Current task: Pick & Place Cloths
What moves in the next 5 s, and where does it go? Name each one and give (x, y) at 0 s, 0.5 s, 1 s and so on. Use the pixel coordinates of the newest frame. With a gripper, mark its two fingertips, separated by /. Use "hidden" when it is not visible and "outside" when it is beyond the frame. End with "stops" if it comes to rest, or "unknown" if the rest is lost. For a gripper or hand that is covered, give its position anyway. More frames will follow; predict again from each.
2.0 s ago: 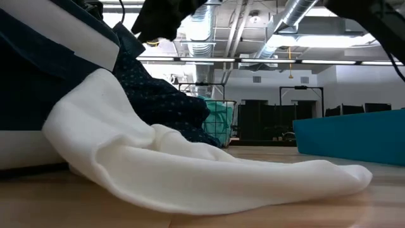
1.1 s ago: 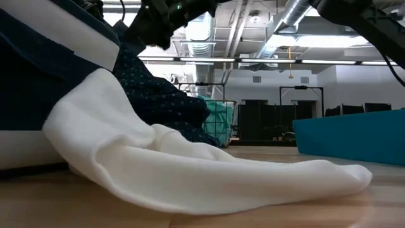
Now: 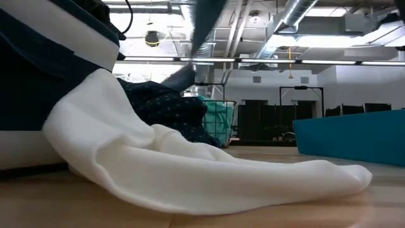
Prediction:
blue-gray socks: (197, 35) (257, 49) (295, 53) hidden hidden (373, 111) (366, 102) (358, 94) (363, 106) (372, 124) hidden
right gripper: outside outside outside outside outside outside outside (363, 55)/(367, 55) (374, 83)/(378, 83) (388, 117)/(392, 117) (396, 112)/(399, 111)

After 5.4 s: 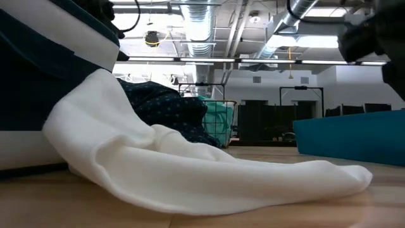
navy patterned shirt: (155, 115) (158, 118) (162, 122) (159, 87) (149, 41) (127, 15) (106, 13) hidden hidden (93, 20) (76, 24)
left gripper: (92, 85)/(104, 85) (99, 107)/(118, 107) (111, 125)/(116, 125) (114, 79)/(119, 79) outside outside outside outside outside outside outside
right gripper: (402, 99)/(404, 98) (367, 82)/(374, 82) (347, 75)/(354, 75) (282, 38)/(285, 40) (249, 13)/(251, 16) outside outside outside outside outside outside

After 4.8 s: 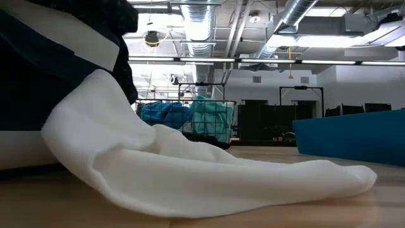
navy patterned shirt: (85, 25) (63, 23) (53, 26) (56, 27) stops
white cloth: (177, 160) (177, 160) (173, 161) (164, 164) (158, 166) stops

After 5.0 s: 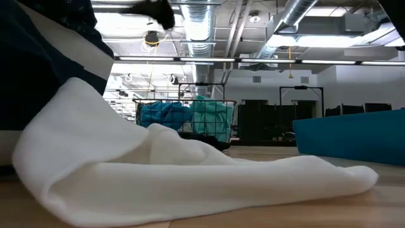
left gripper: outside outside outside outside (54, 25)/(66, 25) (47, 38)/(60, 38) (46, 46)/(55, 46) (44, 54)/(51, 54) outside outside outside

